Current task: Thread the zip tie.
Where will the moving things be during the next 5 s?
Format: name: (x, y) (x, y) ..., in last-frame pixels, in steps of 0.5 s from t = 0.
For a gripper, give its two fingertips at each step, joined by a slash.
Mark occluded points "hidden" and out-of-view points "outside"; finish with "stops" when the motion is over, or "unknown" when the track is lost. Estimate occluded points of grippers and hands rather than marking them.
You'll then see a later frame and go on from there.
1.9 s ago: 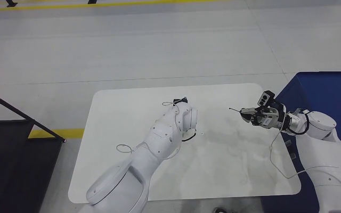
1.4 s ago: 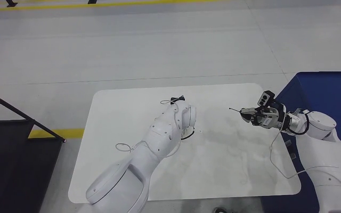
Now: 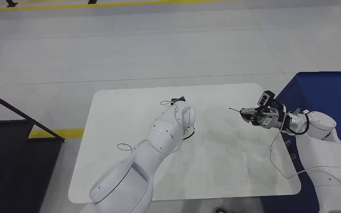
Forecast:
straight black zip tie: (239, 111) (239, 111) (239, 111) (239, 111) (239, 111) (239, 111) (239, 111) (239, 111) (233, 120) (227, 126) (223, 130)
curved black zip tie: hidden hidden hidden hidden hidden hidden hidden hidden (202, 111) (199, 108) (209, 109)
robot's left gripper: (178, 127)/(183, 127) (181, 125)/(182, 125) (179, 125)/(183, 126) (178, 127)/(182, 127) (180, 127)/(180, 127) (190, 118)/(191, 118) (195, 117)/(195, 117) (194, 117)/(195, 117) (202, 114)/(202, 113) (201, 109)/(201, 109) (211, 109)/(211, 109)
robot's right gripper: (239, 111)/(239, 112) (239, 111)/(239, 112) (239, 111)/(239, 112) (239, 111)/(239, 112) (239, 111)/(239, 112) (239, 111)/(239, 112) (239, 111)/(239, 112) (239, 111)/(239, 112) (234, 119)/(233, 120) (227, 127)/(227, 127) (224, 130)/(223, 130)

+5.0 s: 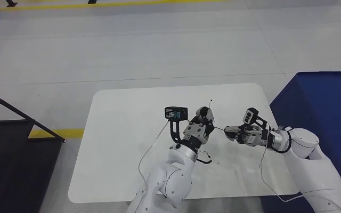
straight black zip tie: (223, 130) (225, 130) (225, 131) (225, 131) (225, 131) (225, 130) (225, 130) (224, 129) (223, 127) (222, 125) (223, 123)
curved black zip tie: (209, 109) (210, 113) (214, 117) (215, 116) (213, 117) (213, 117) (213, 117) (212, 118) (213, 115) (214, 112) (215, 109)
robot's left gripper: (211, 109)/(211, 109) (212, 111)/(212, 111) (216, 116)/(216, 116) (216, 114)/(216, 114) (215, 114)/(215, 114) (215, 114)/(215, 114) (215, 115)/(215, 115) (214, 115)/(214, 116) (198, 112)/(220, 116) (184, 108)/(218, 111) (177, 108)/(214, 120)
robot's right gripper: (224, 130)/(223, 130) (225, 130)/(225, 131) (226, 131)/(225, 131) (225, 131)/(225, 131) (225, 131)/(225, 131) (225, 131)/(225, 131) (225, 131)/(225, 131) (225, 128)/(225, 128) (220, 131)/(220, 131) (221, 125)/(221, 126) (224, 122)/(224, 123)

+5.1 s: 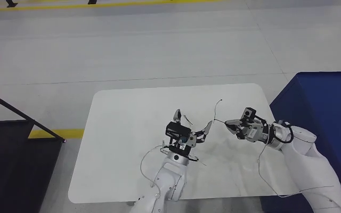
straight black zip tie: (224, 122) (221, 126) (221, 125) (221, 125) (221, 124) (224, 121) (229, 116) (235, 112) (237, 111) (234, 116) (221, 140)
curved black zip tie: (215, 109) (218, 111) (213, 111) (212, 111) (213, 112) (216, 112) (219, 115) (221, 118) (223, 120) (223, 120) (209, 145)
robot's left gripper: (178, 109)/(215, 123) (197, 114)/(214, 122) (202, 116)/(215, 123) (206, 119)/(215, 124) (210, 121)/(211, 121) (212, 122)/(212, 122) (214, 125)/(214, 125) (216, 128)/(216, 129) (210, 123)/(223, 132) (157, 111)/(192, 121) (144, 112)/(177, 117)
robot's right gripper: (224, 122)/(224, 123) (221, 126)/(221, 126) (221, 124)/(221, 125) (220, 126)/(220, 127) (221, 125)/(221, 126) (226, 119)/(226, 119) (238, 109)/(238, 109) (240, 108)/(240, 108) (234, 113)/(234, 114) (236, 114)/(236, 114) (218, 146)/(218, 146)

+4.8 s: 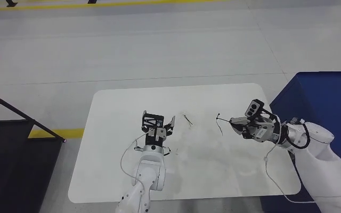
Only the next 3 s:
straight black zip tie: (228, 121) (210, 168) (217, 114) (195, 110) (188, 119) stops
curved black zip tie: (218, 124) (196, 178) (209, 121) (191, 118) (182, 125) stops
robot's right gripper: (229, 121)/(229, 121) (211, 167)/(211, 167) (218, 115)/(218, 115) (195, 109)/(195, 110) (187, 104)/(189, 119) (223, 92)/(212, 107) (236, 98)/(222, 109)

